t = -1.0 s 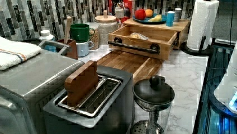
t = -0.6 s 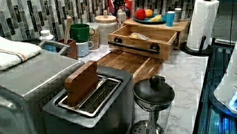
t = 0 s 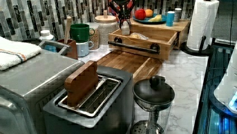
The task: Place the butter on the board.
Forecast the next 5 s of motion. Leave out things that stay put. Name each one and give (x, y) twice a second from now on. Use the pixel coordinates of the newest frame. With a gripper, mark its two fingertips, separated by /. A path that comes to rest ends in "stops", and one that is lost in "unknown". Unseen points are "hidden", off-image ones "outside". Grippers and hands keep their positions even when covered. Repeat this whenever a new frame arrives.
pale butter block: (126, 28) (134, 41) (134, 54) (126, 60) (121, 63) (127, 73) (131, 77) stops
black robot gripper: (121, 29)/(130, 28) (129, 41)/(139, 41) (130, 53)/(140, 54) (122, 59)/(132, 61) (117, 62)/(127, 64) (123, 72)/(133, 74) (124, 75)/(137, 78) (120, 74)/(139, 77) (117, 73)/(141, 76) stops

